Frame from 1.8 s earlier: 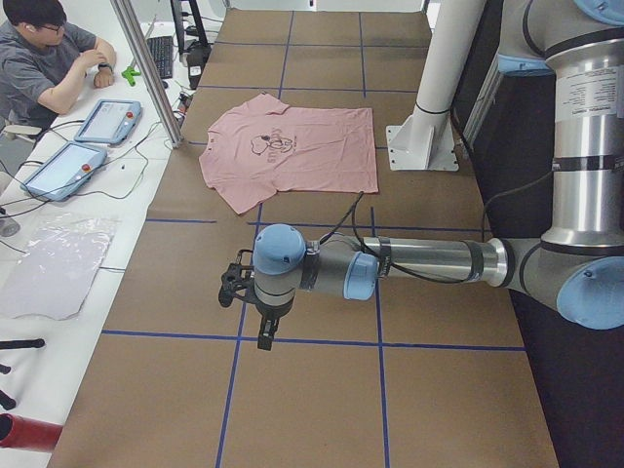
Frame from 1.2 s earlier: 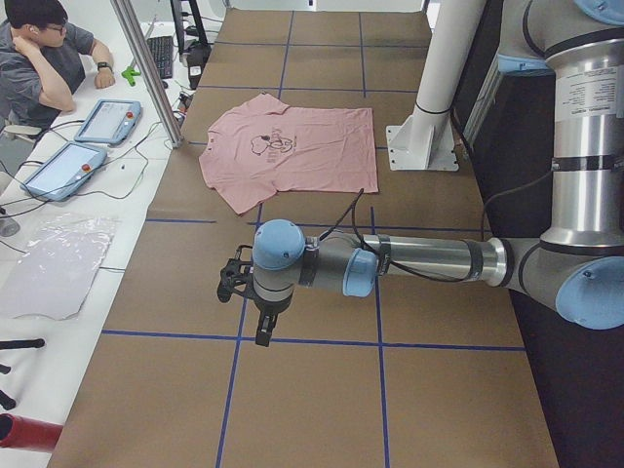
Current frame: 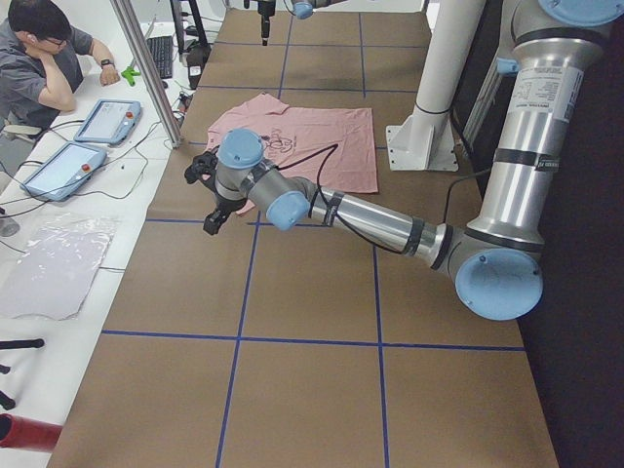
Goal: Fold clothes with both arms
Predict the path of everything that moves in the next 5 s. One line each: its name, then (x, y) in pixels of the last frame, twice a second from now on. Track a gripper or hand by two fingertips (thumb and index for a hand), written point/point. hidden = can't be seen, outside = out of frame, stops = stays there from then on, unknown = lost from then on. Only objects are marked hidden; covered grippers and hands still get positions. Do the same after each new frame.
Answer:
robot's left gripper: (215, 231)/(236, 208) (214, 213)/(230, 191) (216, 203)/(229, 181) (214, 200)/(228, 178) (214, 200)/(227, 178) (214, 201)/(228, 178) (215, 200)/(228, 177) (215, 201)/(229, 178) (215, 201)/(228, 179) (215, 200)/(228, 177) (219, 197)/(228, 174)
robot's right gripper: (264, 46)/(263, 39) (259, 77)/(259, 69) (263, 92)/(263, 83) (265, 97)/(265, 87) (264, 98)/(264, 89) (263, 97)/(262, 92) (259, 94)/(259, 93) (252, 96)/(252, 96) (241, 106)/(241, 106) (240, 113)/(241, 109) (249, 116)/(251, 108)

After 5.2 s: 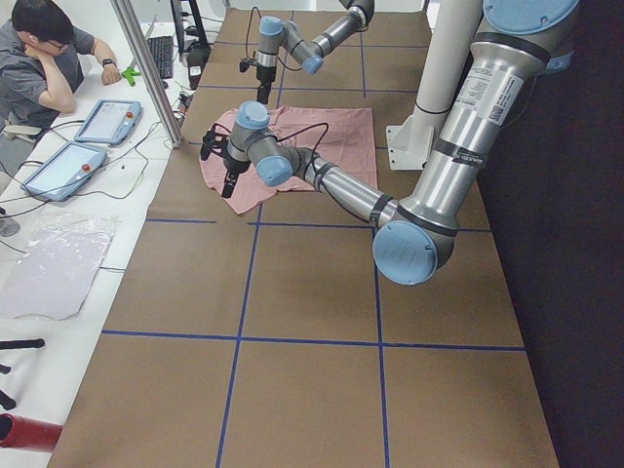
robot's left gripper: (225, 197)/(231, 175) (232, 212)/(234, 191) (234, 219)/(236, 200) (236, 218)/(238, 200) (238, 218)/(239, 202) (239, 218)/(240, 204) (239, 210)/(239, 209) (244, 186)/(244, 186) (238, 160)/(238, 160) (243, 151)/(243, 150) (251, 146)/(249, 132)
robot's right gripper: (258, 112)/(263, 105) (272, 86)/(277, 76) (275, 79)/(278, 69) (275, 79)/(278, 69) (275, 80)/(278, 69) (275, 79)/(278, 69) (275, 79)/(278, 69) (275, 79)/(278, 69) (276, 79)/(279, 69) (276, 80)/(279, 69) (280, 82)/(284, 72)

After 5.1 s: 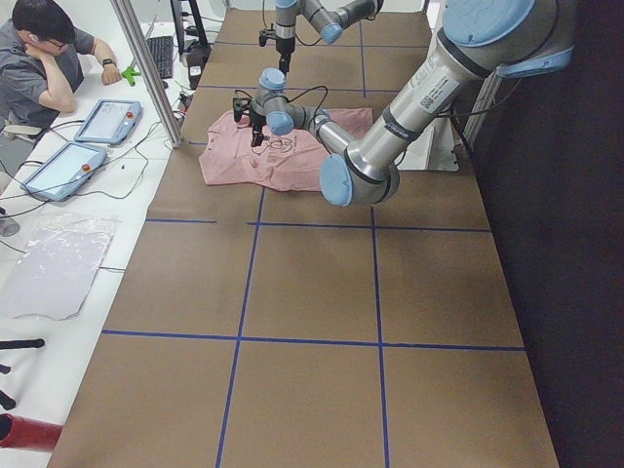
robot's left gripper: (253, 146)/(251, 130) (283, 153)/(280, 134) (315, 167)/(312, 148) (319, 171)/(317, 151) (320, 170)/(317, 150) (320, 171)/(317, 151) (320, 171)/(318, 152) (321, 171)/(319, 151) (336, 181)/(332, 162) (365, 189)/(358, 171) (372, 196)/(365, 179)
robot's right gripper: (282, 83)/(286, 72) (310, 87)/(313, 77) (343, 106)/(346, 97) (361, 113)/(363, 103) (363, 114)/(365, 103) (364, 114)/(366, 104) (365, 113)/(365, 109) (364, 110)/(364, 110) stops

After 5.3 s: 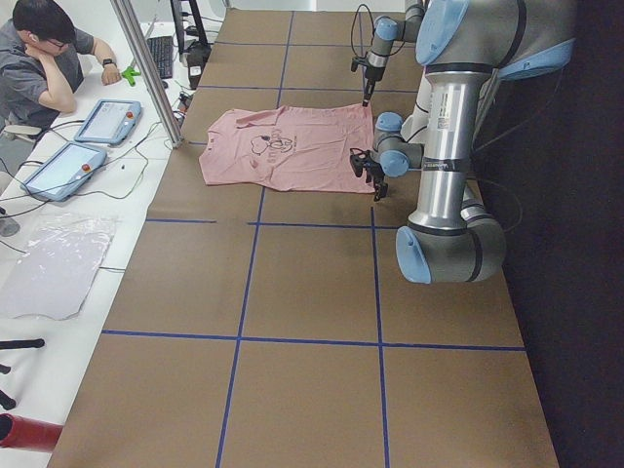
pink t-shirt: (292, 149) (292, 149) (292, 149) (292, 148) (292, 147) (292, 146) (301, 146) (310, 146) (312, 146) (301, 146) (292, 147)
green-handled grabber tool: (134, 67) (134, 67) (134, 67) (134, 67) (134, 67) (133, 67) (127, 58) (122, 49) (115, 42) (107, 40) (103, 42)
hand on the left: (31, 46)/(23, 43) (32, 46)/(24, 43) (32, 46)/(25, 44) (33, 47)/(25, 44) (75, 52)/(74, 55) (113, 57)/(119, 64) (112, 55)/(118, 62) (110, 52)/(117, 60) (105, 49)/(112, 56) (96, 44)/(102, 50) (90, 46)/(95, 53)
robot's left gripper: (376, 200)/(368, 183) (377, 200)/(370, 184) (377, 198)/(371, 184) (376, 194)/(372, 186) (374, 189)/(374, 188) (379, 173)/(379, 173) (399, 160)/(399, 159) (409, 155)/(409, 155) (370, 152)/(370, 152) (329, 163)/(329, 163) (287, 168)/(287, 168)
robot's right gripper: (363, 106)/(364, 106) (363, 106)/(364, 106) (364, 106)/(364, 106) (363, 106)/(364, 105) (363, 105)/(363, 105) (368, 102)/(368, 102) (387, 89)/(387, 88) (392, 78)/(392, 78) (357, 88)/(357, 88) (310, 87)/(310, 87) (275, 90)/(275, 90)

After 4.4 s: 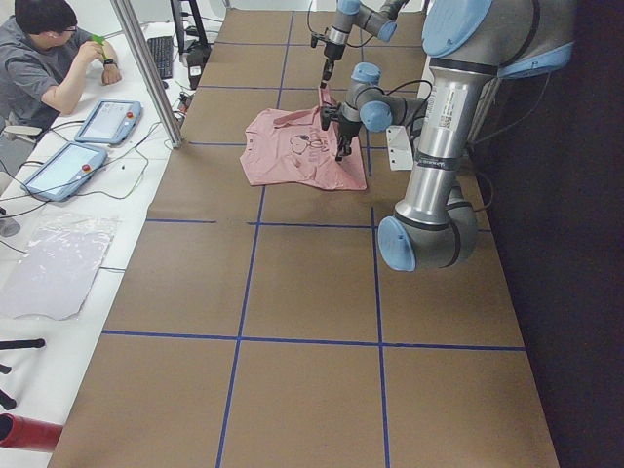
pink t-shirt: (303, 146) (295, 147) (289, 148) (284, 149) stops
green-handled grabber tool: (108, 40) (104, 41) (102, 44) (102, 48) stops
hand on the left: (97, 44)/(103, 50) (92, 45)/(97, 53) (91, 49)/(96, 57) (94, 55)/(98, 62) stops
robot's left gripper: (338, 160)/(338, 160) (299, 167)/(299, 167) (260, 183)/(260, 182) (253, 188)/(253, 188) (250, 183)/(250, 183) (250, 180)/(250, 179) (255, 179)/(254, 163) (263, 165)/(262, 146) stops
robot's right gripper: (321, 88)/(321, 88) (282, 89)/(282, 89) (264, 95)/(264, 95) (255, 96)/(255, 96) (252, 97)/(253, 97) (254, 99)/(254, 98) (261, 104)/(264, 98) (287, 102)/(292, 94) (304, 107)/(308, 99) (310, 111)/(313, 103) (312, 112)/(316, 103)

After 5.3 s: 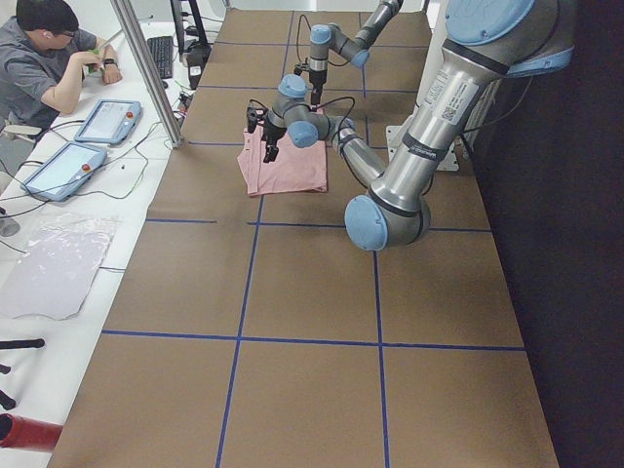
pink t-shirt: (284, 150) (284, 150) (302, 140) (323, 130) (334, 127) stops
hand on the left: (96, 54)/(101, 61) (95, 55)/(100, 63) (97, 56)/(103, 64) (100, 58)/(106, 64) (102, 56)/(108, 63) (100, 54)/(106, 60) (97, 51)/(103, 57) (94, 50)/(100, 55) (92, 48)/(99, 54) (86, 44)/(92, 48) (79, 40)/(85, 43)
robot's left gripper: (266, 162)/(264, 142) (266, 160)/(264, 140) (268, 157)/(266, 137) (275, 155)/(274, 135) (284, 153)/(283, 133) (328, 152)/(321, 134) (350, 166)/(341, 151) (352, 172)/(342, 158) (350, 173)/(341, 159) (347, 174)/(339, 160) (345, 175)/(337, 162)
robot's right gripper: (314, 112)/(317, 105) (316, 109)/(317, 108) (331, 102)/(331, 102) (372, 96)/(372, 95) (393, 99)/(393, 96) (356, 91)/(360, 86) (334, 80)/(339, 77) stops

